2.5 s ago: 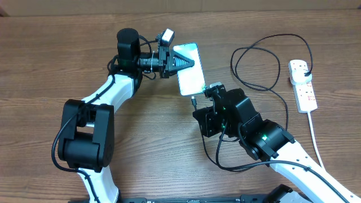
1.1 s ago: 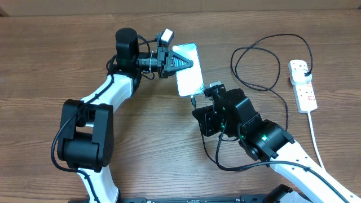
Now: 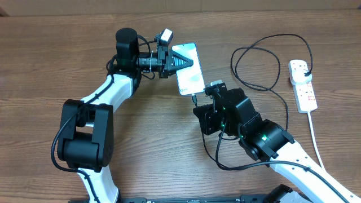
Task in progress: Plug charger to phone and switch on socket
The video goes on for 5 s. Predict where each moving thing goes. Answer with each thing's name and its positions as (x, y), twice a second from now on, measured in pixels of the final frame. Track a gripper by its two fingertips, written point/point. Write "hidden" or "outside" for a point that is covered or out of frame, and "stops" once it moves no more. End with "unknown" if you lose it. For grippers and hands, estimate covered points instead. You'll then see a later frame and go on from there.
Galaxy smartphone: (188, 69) (188, 69) (190, 69) (192, 70) (191, 70) (191, 70) (199, 66) (200, 85) (188, 95) (185, 98) (185, 102)
black charger cable plug: (195, 98) (194, 98) (195, 99) (196, 99) (196, 100) (195, 100) (205, 96) (202, 113) (188, 121) (185, 123) (186, 126)
robot's left gripper: (193, 63)/(193, 63) (193, 63)/(193, 63) (196, 66)/(196, 65) (196, 64)/(196, 64) (195, 65)/(195, 65) (194, 62)/(194, 62) (203, 64)/(203, 64) (215, 81)/(215, 81) (191, 89)/(191, 89) (187, 94)/(188, 94) (186, 100)/(190, 98)
robot's right gripper: (197, 109)/(197, 109) (195, 108)/(195, 108) (193, 111)/(199, 109) (195, 108)/(199, 106) (194, 102)/(194, 102) (191, 99)/(192, 98) (191, 107)/(212, 98) (256, 100)/(288, 99) (221, 87)/(250, 92) (216, 83)/(241, 91) (213, 61)/(238, 72)

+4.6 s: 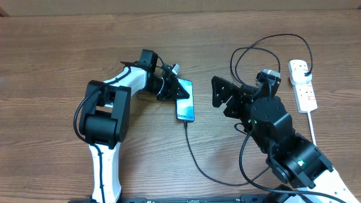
robot's left gripper: (188, 97)/(189, 96) (186, 100)/(190, 97) (181, 98)/(188, 95) (175, 95)/(184, 93) (156, 94)/(176, 91) (97, 75)/(132, 75) (66, 113)/(107, 109) (56, 128)/(100, 125) (41, 171)/(88, 167) (49, 188)/(94, 183) (49, 188)/(94, 183)
robot's right gripper: (216, 79)/(242, 87) (212, 61)/(238, 71) (216, 71)/(242, 81) (218, 75)/(244, 85) (221, 84)/(248, 93) (303, 95)/(303, 95) (326, 88)/(326, 88) (315, 86)/(315, 86) (313, 82)/(313, 82) (311, 84)/(311, 84) (307, 86)/(307, 86)

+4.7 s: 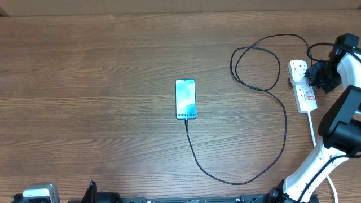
robot's left gripper: (49, 188)/(95, 183) (49, 188)/(94, 183) outside outside outside (50, 170)/(94, 168) (92, 114)/(125, 117) (98, 114)/(128, 116) (98, 116)/(129, 118) stops
robot's right gripper: (310, 84)/(310, 84) (304, 87)/(304, 87) outside outside outside outside outside outside outside outside outside

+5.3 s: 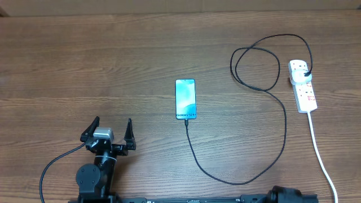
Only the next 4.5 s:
robot's right gripper: outside outside outside (290, 108)/(318, 109) (269, 108)/(294, 109) (265, 111)/(288, 114) (265, 112)/(293, 114) stops

